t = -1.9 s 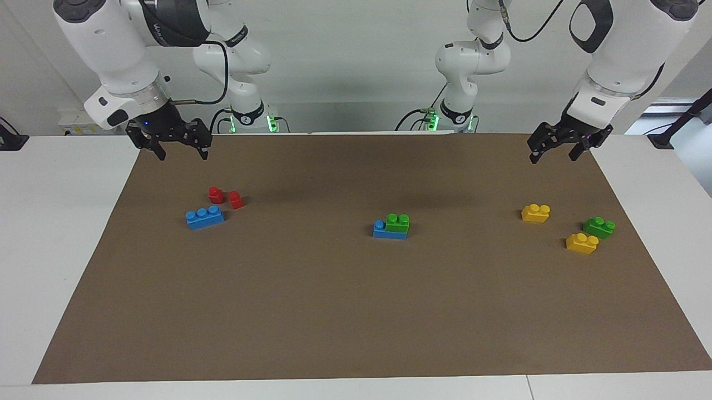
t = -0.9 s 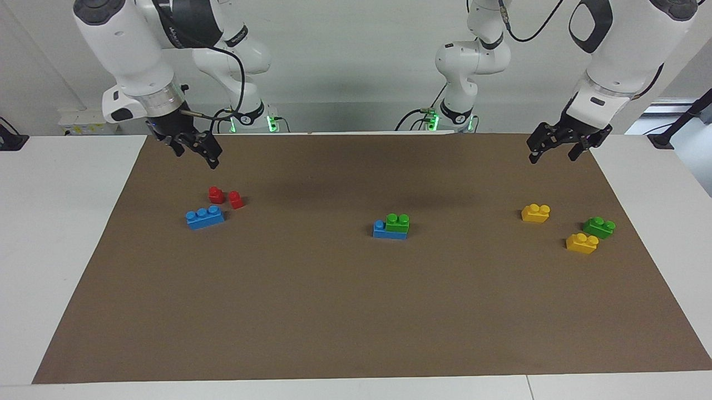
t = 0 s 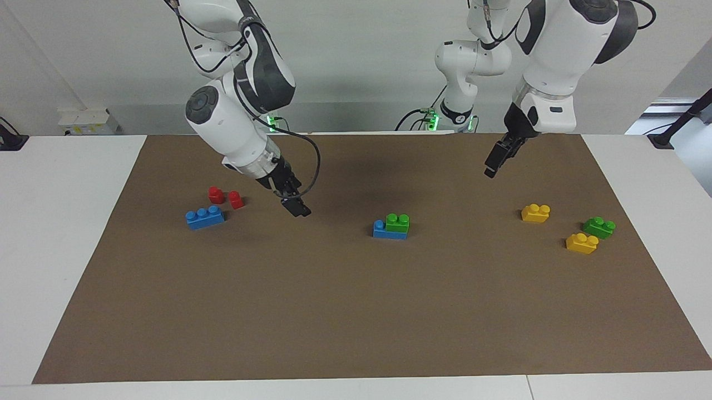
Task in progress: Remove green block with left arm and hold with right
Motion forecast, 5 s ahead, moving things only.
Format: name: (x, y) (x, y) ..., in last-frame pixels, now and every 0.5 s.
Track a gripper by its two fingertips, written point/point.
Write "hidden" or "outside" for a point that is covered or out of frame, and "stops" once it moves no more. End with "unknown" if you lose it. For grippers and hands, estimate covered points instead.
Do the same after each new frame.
green block: (397, 223) (397, 223) (397, 223) (397, 223) (397, 223) (397, 223) (397, 221) (398, 219) (405, 217) (429, 211) (482, 209)
long blue block: (389, 230) (389, 230) (389, 230) (389, 230) (389, 230) (389, 230) (390, 228) (390, 228) (390, 229) (388, 229) (338, 231)
robot's left gripper: (492, 175)/(511, 156) (462, 182)/(468, 159) (424, 207)/(422, 181) (410, 223)/(404, 196) (413, 233)/(407, 207) (411, 236)/(404, 211) (407, 235)/(401, 210) (407, 234)/(402, 214) (406, 228)/(404, 219) (435, 216)/(432, 207) (497, 220)/(495, 210)
robot's right gripper: (299, 188)/(308, 213) (331, 195)/(337, 221) (349, 204)/(354, 230) (360, 209)/(366, 234) (373, 215)/(377, 240) (378, 217)/(383, 241) (380, 228)/(382, 237) (380, 228)/(382, 237) (379, 231)/(381, 240) (380, 230)/(382, 239) (323, 233)/(326, 243)

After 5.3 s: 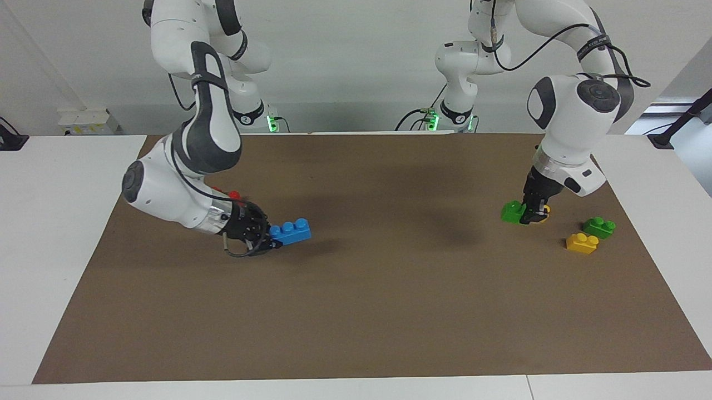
green block: (514, 212) (520, 230) (525, 248) (525, 253) stops
long blue block: (290, 232) (264, 238) (237, 244) stops
robot's left gripper: (525, 222)/(524, 212) (539, 243)/(539, 233) (536, 258)/(536, 249) (535, 263)/(535, 254) (536, 269)/(538, 249) (547, 261)/(555, 238) (553, 227)/(577, 211) (552, 174)/(586, 166) (543, 153)/(579, 148) (539, 150)/(575, 146) (538, 148)/(574, 146)
robot's right gripper: (279, 235)/(281, 246) (234, 242)/(235, 252) (229, 247)/(230, 257) (223, 247)/(223, 256) (222, 242)/(223, 262) (203, 223)/(209, 248) (179, 172)/(208, 181) (165, 144)/(205, 141) (160, 150)/(200, 148) stops

